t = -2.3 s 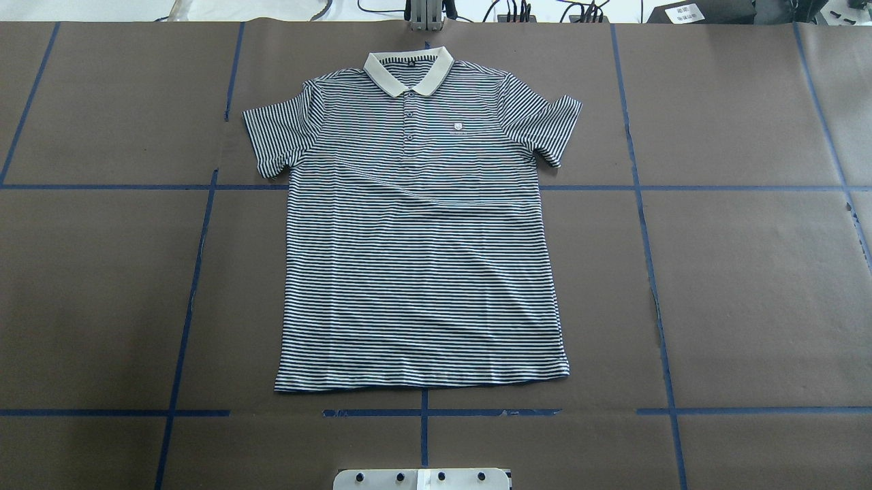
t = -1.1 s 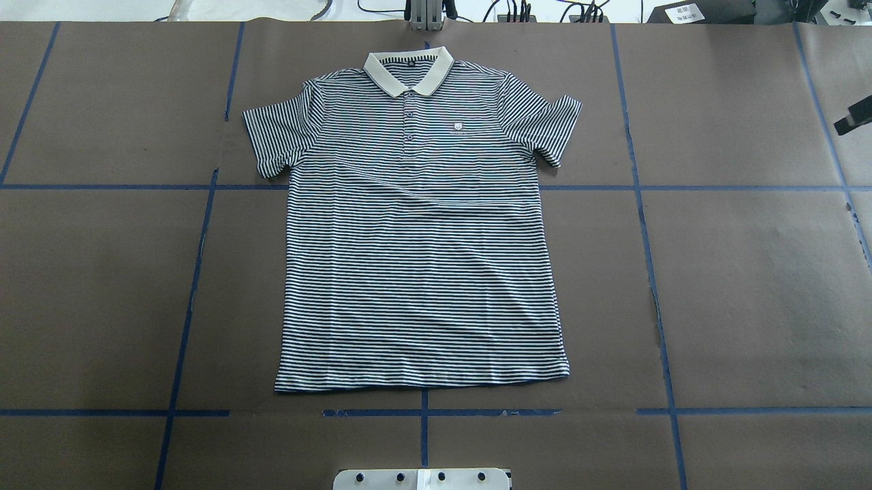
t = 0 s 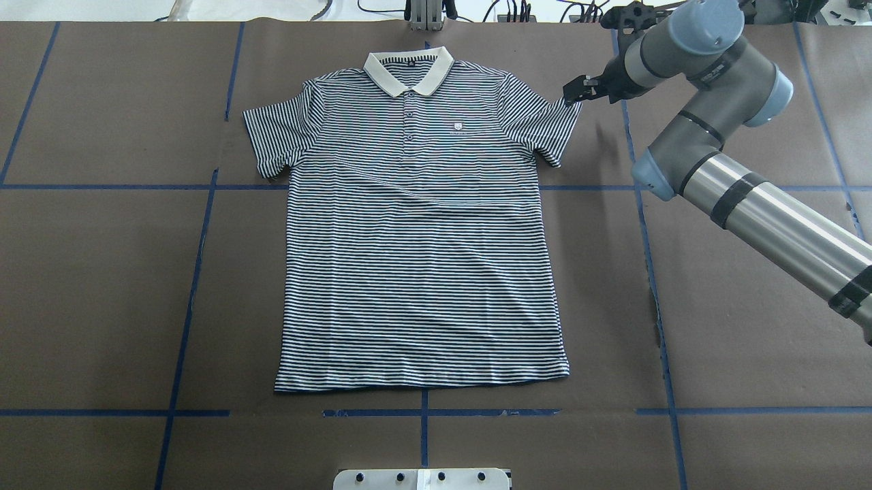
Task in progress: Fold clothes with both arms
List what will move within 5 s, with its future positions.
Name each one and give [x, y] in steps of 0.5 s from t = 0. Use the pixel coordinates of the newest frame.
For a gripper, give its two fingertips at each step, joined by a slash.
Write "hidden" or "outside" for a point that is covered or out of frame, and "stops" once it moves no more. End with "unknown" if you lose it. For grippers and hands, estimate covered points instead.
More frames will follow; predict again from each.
robot's left gripper: outside outside outside outside outside outside outside outside outside [69, 69]/[120, 75] [195, 113]/[242, 107]
robot's right gripper: [569, 102]/[610, 99] [552, 108]/[590, 104] [557, 109]/[580, 107] [563, 109]/[564, 109] [549, 103]/[550, 103] [516, 97]/[517, 96] [471, 108]/[472, 108] [456, 100]/[457, 100] [435, 101]/[465, 99] [472, 118]/[520, 120] [565, 129]/[618, 130]

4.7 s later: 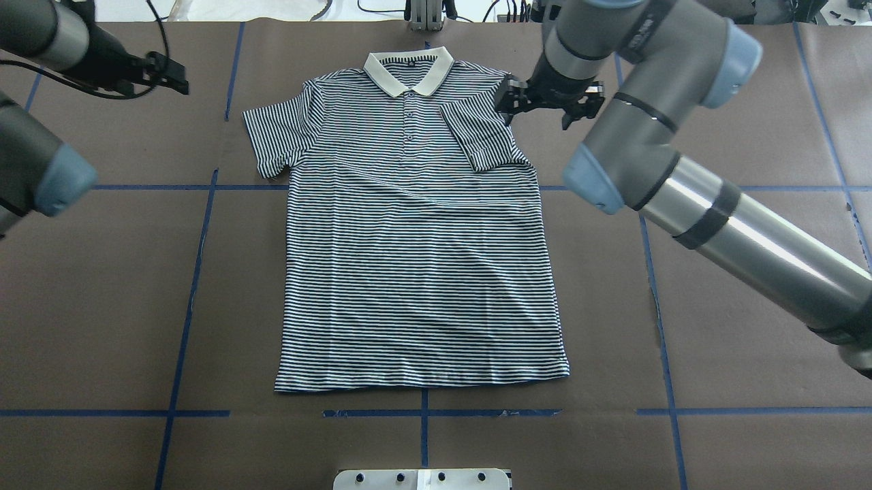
robot's left gripper: [133, 91]/[183, 90] [213, 115]/[258, 109] [224, 113]/[267, 108] [230, 113]/[268, 108] [240, 112]/[263, 109] [255, 108]/[256, 108] [277, 93]/[278, 93] [358, 110]/[359, 110] [373, 106]/[379, 103] [361, 119]/[402, 106] [295, 171]/[346, 165]
robot's right gripper: [508, 122]/[560, 125] [587, 134]/[639, 132] [596, 138]/[647, 135] [594, 137]/[646, 135] [594, 138]/[646, 136] [594, 138]/[646, 136] [595, 139]/[647, 137] [598, 141]/[650, 139] [599, 141]/[651, 139] [602, 141]/[654, 139] [594, 195]/[647, 200]

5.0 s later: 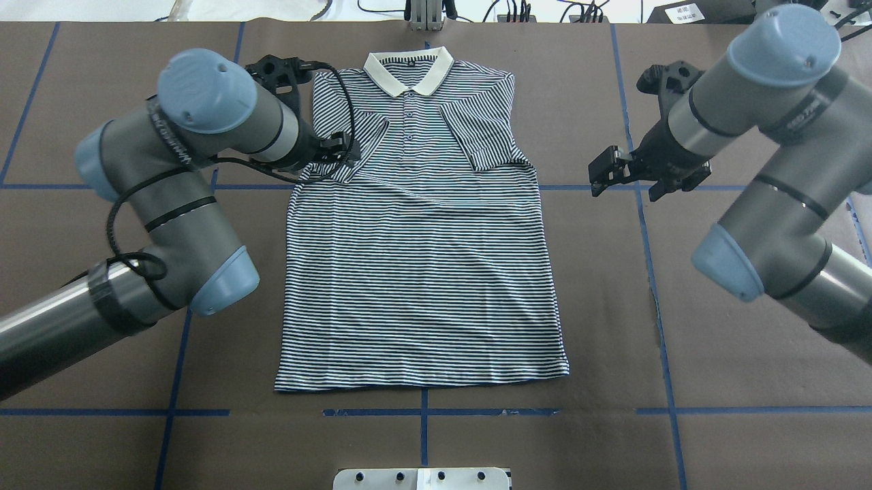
robot's left gripper: [297, 170]/[347, 163] [234, 210]/[287, 209] [229, 214]/[282, 213] [228, 215]/[282, 214] [229, 215]/[282, 214] [230, 216]/[283, 215] [232, 281]/[286, 273] [262, 384]/[313, 365] [259, 396]/[308, 377] stops
robot's right gripper: [595, 194]/[647, 198] [558, 285]/[608, 295] [539, 343]/[590, 352] [538, 359]/[588, 367] [548, 364]/[575, 368] [559, 365]/[559, 365] [558, 353]/[559, 353] [559, 346]/[560, 346] stops

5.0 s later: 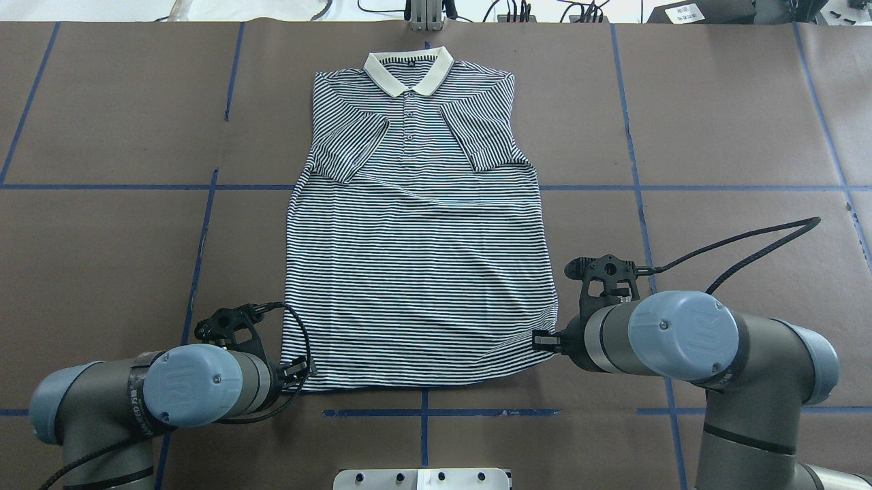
striped polo shirt: [418, 231] [418, 231] [418, 231] [417, 238] [422, 282] [425, 307] [423, 277] [419, 252] [411, 235] [410, 224] [410, 220]
robot's left gripper: [260, 390]/[303, 374] [266, 389]/[298, 375] [286, 382]/[288, 381] [288, 382]/[290, 381] [293, 435]/[295, 434] [294, 481]/[297, 480] [294, 368]/[296, 367] [293, 269]/[295, 269] [272, 200]/[274, 200] [268, 175]/[270, 174] [274, 167]/[276, 166]
robot's right gripper: [553, 344]/[554, 344] [553, 343]/[554, 343] [554, 343]/[555, 343] [558, 348]/[559, 349] [590, 402]/[592, 402] [610, 422]/[611, 422] [564, 307]/[565, 307] [551, 195]/[552, 195] [525, 145]/[526, 145] [521, 122]/[522, 122] [519, 115]/[520, 115]

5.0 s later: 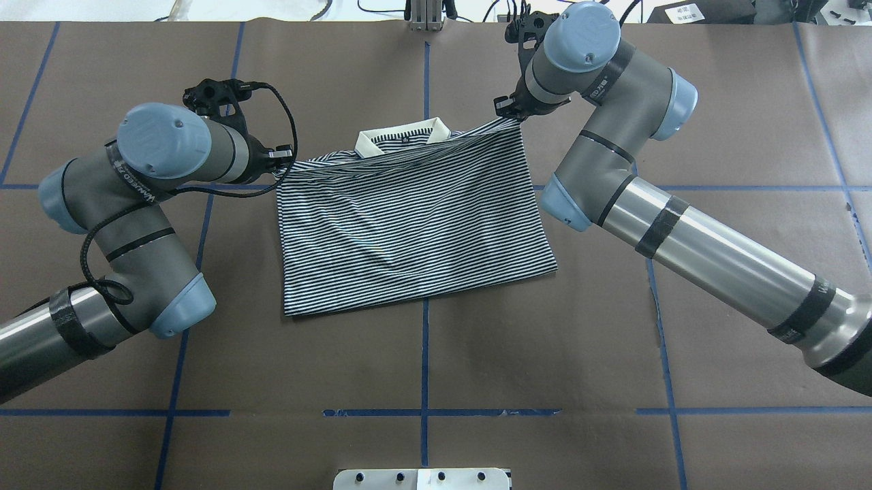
striped polo shirt: [410, 220] [411, 220] [412, 220] [413, 220] [413, 220] [413, 220] [413, 220] [416, 222] [424, 226] [431, 230] [477, 269]
robot's left gripper: [274, 167]/[276, 166] [281, 163]/[283, 162] [280, 163]/[285, 162] [260, 166]/[302, 155] [260, 163]/[309, 150] stops
robot's right gripper: [519, 116]/[520, 115] [515, 115]/[516, 115] [515, 119]/[520, 118] [505, 132]/[542, 125] [516, 187]/[561, 180] [518, 235]/[562, 230] [523, 249]/[566, 244] [532, 257]/[550, 255] [542, 260]/[542, 260] [563, 272]/[563, 272] [607, 331]/[607, 331]

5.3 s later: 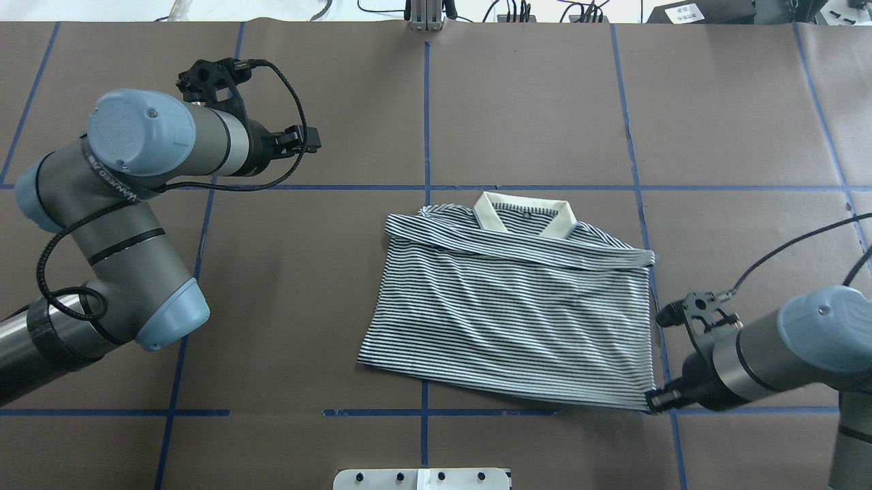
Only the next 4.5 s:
striped polo shirt: [516, 304] [545, 339] [542, 342] [542, 342] [542, 342] [542, 342] [542, 342] [542, 339] [518, 323] [473, 286]
robot's left gripper: [262, 161]/[312, 147] [271, 174]/[321, 160] [318, 284]/[366, 262] [362, 382]/[407, 355] [371, 389]/[413, 363] [376, 395]/[413, 371] [393, 386]/[402, 380] [394, 371]/[395, 370] [367, 291]/[368, 290] [346, 187]/[347, 186]
robot's right gripper: [646, 397]/[647, 397] [677, 455]/[685, 452] [615, 392]/[653, 376] [599, 333]/[647, 318] [597, 308]/[647, 297] [598, 303]/[648, 293] [599, 303]/[649, 293] [602, 302]/[652, 292] [608, 297]/[658, 288] [609, 294]/[659, 286]

